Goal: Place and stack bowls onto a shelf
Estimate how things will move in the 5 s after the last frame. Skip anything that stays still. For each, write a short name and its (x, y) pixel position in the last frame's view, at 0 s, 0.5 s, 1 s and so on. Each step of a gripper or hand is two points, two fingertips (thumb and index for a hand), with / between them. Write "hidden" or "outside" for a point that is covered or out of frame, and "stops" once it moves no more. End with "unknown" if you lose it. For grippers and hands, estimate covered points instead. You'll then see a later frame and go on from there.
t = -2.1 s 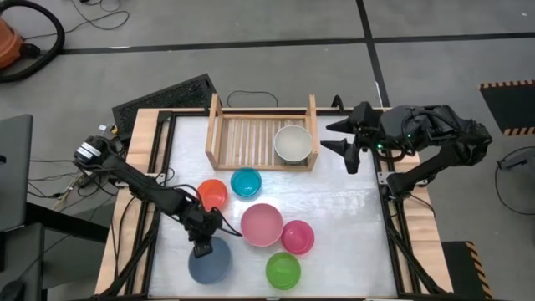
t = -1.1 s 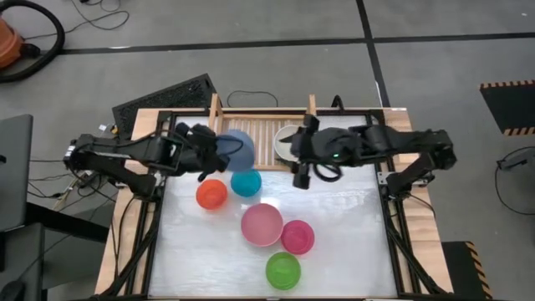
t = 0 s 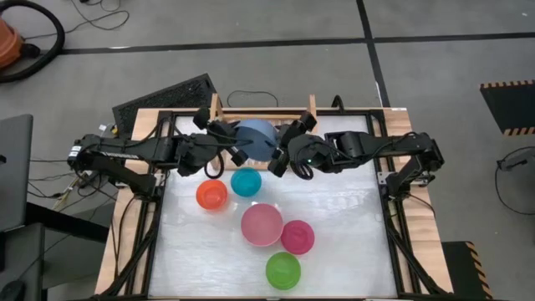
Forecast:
blue-gray bowl: (256, 140) (256, 145) (256, 151) (252, 147) (281, 138) (292, 137) (293, 138) stops
hand on the right: outside outside outside outside outside (330, 299)/(318, 297) (330, 299)/(319, 292) (329, 298)/(319, 287) (329, 298)/(318, 287) (328, 297)/(316, 285) (326, 296)/(313, 282)
robot's left gripper: (241, 122)/(241, 122) (242, 123)/(242, 123) (247, 122)/(256, 135) (231, 109)/(244, 123) (227, 102)/(241, 116) (224, 107)/(238, 119) (219, 104)/(234, 114) stops
robot's right gripper: (267, 139)/(278, 125) (275, 129)/(277, 126) (271, 134)/(272, 133) (272, 126)/(273, 125) (284, 122)/(285, 121) (291, 118)/(291, 116) (290, 120)/(289, 119) (289, 124)/(289, 123) stops

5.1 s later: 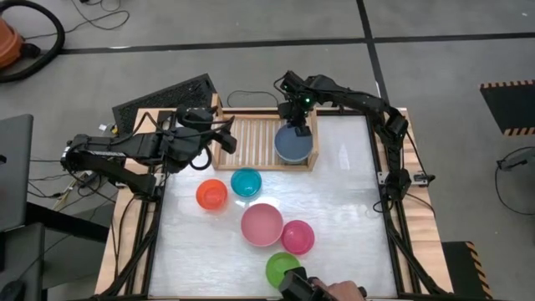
light pink bowl: (262, 225) (262, 225) (262, 225) (262, 225) (262, 225) (261, 229) (259, 220) (257, 195) (249, 144) (246, 108) (260, 98)
robot's left gripper: (219, 105)/(234, 114) (226, 111)/(239, 123) (234, 158)/(244, 168) (238, 194)/(248, 204) (241, 212)/(252, 222) (244, 220)/(247, 223) (249, 216)/(249, 216) (239, 175)/(239, 175) (225, 125)/(225, 125) (229, 93)/(229, 93) (246, 78)/(246, 78)
robot's right gripper: (288, 128)/(287, 123) (287, 119)/(286, 108) (288, 100)/(290, 86) (288, 108)/(291, 95) (289, 121)/(290, 107) (290, 122)/(291, 108) (292, 123)/(293, 110) (291, 125)/(293, 112) (280, 122)/(284, 106) (267, 108)/(275, 93) (275, 92)/(288, 80)

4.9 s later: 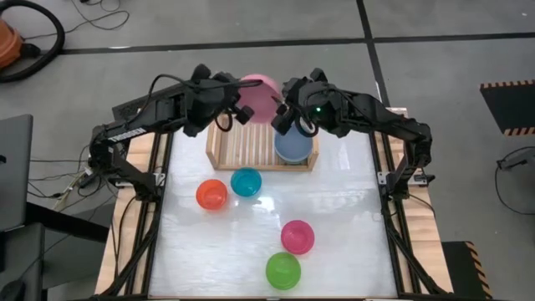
light pink bowl: (258, 99) (265, 97) (274, 98) (285, 104) (290, 117) (291, 129) (286, 128) (282, 127) (280, 126) (277, 132) (283, 133)
hand on the right: outside outside outside outside outside (323, 295)/(311, 287) (320, 287)/(310, 276) (319, 283)/(311, 268) (318, 281)/(310, 267) (318, 287)/(309, 275) (325, 285)/(318, 272)
robot's left gripper: (240, 79)/(240, 79) (257, 78)/(257, 78) (263, 75)/(264, 78) (252, 69)/(257, 85) (224, 71)/(231, 87) (220, 71)/(227, 86) (218, 71)/(226, 86) (216, 70)/(224, 84) (210, 65)/(219, 78) (206, 61)/(216, 74) (204, 60)/(215, 72)
robot's right gripper: (273, 96)/(285, 83) (282, 86)/(292, 78) (293, 76)/(294, 75) (288, 81)/(289, 80) (289, 103)/(289, 102) (282, 117)/(282, 116) (272, 116)/(272, 114) (269, 112)/(268, 111) (267, 112)/(266, 111) (263, 121)/(263, 120) (271, 120)/(271, 119)

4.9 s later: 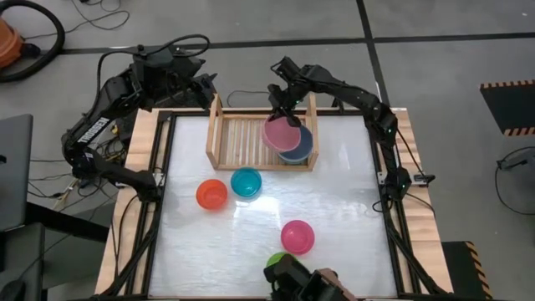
light pink bowl: (281, 133) (289, 135) (294, 136) stops
hand on the right: (323, 285)/(315, 272) (332, 286)/(324, 272) (337, 287)/(328, 274) (338, 289)/(328, 277) (342, 291)/(333, 279) (347, 293)/(338, 282) (351, 297)/(341, 288) outside outside outside outside
robot's left gripper: (205, 61)/(216, 73) (203, 59)/(213, 71) (202, 59)/(213, 71) (203, 59)/(213, 71) (203, 59)/(214, 71) (206, 61)/(216, 73) (206, 107)/(212, 118) (203, 145)/(209, 154) (193, 169)/(201, 175) (197, 180)/(205, 187) (202, 189)/(204, 191)
robot's right gripper: (269, 120)/(269, 119) (278, 123)/(277, 122) (285, 124)/(284, 124) (285, 127)/(285, 126) (287, 128)/(285, 123) (286, 125)/(283, 115) (283, 97)/(283, 86) (294, 90)/(296, 78) (296, 117)/(298, 107) stops

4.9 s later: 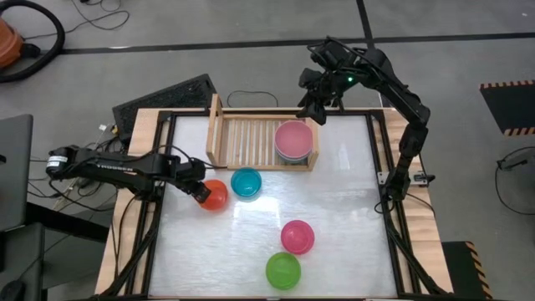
orange bowl: (211, 195) (212, 202) (211, 190) (217, 143) (242, 106) (241, 114) (239, 121) (237, 127) (238, 125) (243, 125) (254, 128)
hand on the left: outside outside outside outside (181, 299)/(189, 295) (187, 290)/(195, 281) (193, 281)/(201, 268) (197, 273)/(205, 256) (196, 270)/(205, 253) (202, 272)/(212, 255) (217, 275)/(229, 260)
robot's left gripper: (201, 188)/(205, 191) (205, 193)/(205, 193) (204, 177)/(204, 177) (208, 126)/(208, 126) (242, 89)/(242, 89) (245, 102)/(245, 102) (246, 115)/(246, 115) (244, 116)/(244, 116) (243, 113)/(243, 113) (249, 113)/(249, 113) (260, 114)/(260, 114)
robot's right gripper: (296, 117)/(299, 107) (297, 117)/(299, 107) (297, 117)/(298, 106) (297, 117)/(298, 106) (298, 116)/(299, 105) (299, 111)/(300, 100) (300, 105)/(302, 95) (302, 102)/(304, 91) stops

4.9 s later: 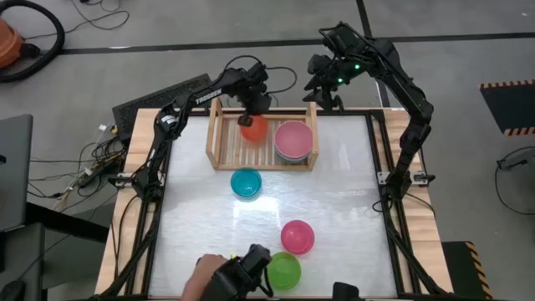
hand on the left: (217, 275)/(228, 260) (219, 275)/(232, 261) (219, 278)/(232, 264) (190, 291)/(198, 278) outside outside outside outside outside outside outside
robot's left gripper: (259, 115)/(259, 115) (260, 117)/(260, 117) (264, 112)/(262, 118) (252, 69)/(253, 77) (231, 73)/(232, 80) (243, 131)/(243, 131) (245, 165)/(245, 165) (231, 151)/(231, 151) (238, 172)/(237, 176) (247, 163)/(247, 172) (246, 164)/(245, 172)
robot's right gripper: (303, 101)/(305, 90) (303, 101)/(305, 90) (303, 100)/(305, 90) (289, 87)/(294, 78) (273, 90)/(276, 84) (305, 63)/(308, 58) (315, 69)/(317, 64) (310, 80)/(312, 75) (308, 81)/(310, 76) (309, 86)/(310, 81) (309, 90)/(311, 84)

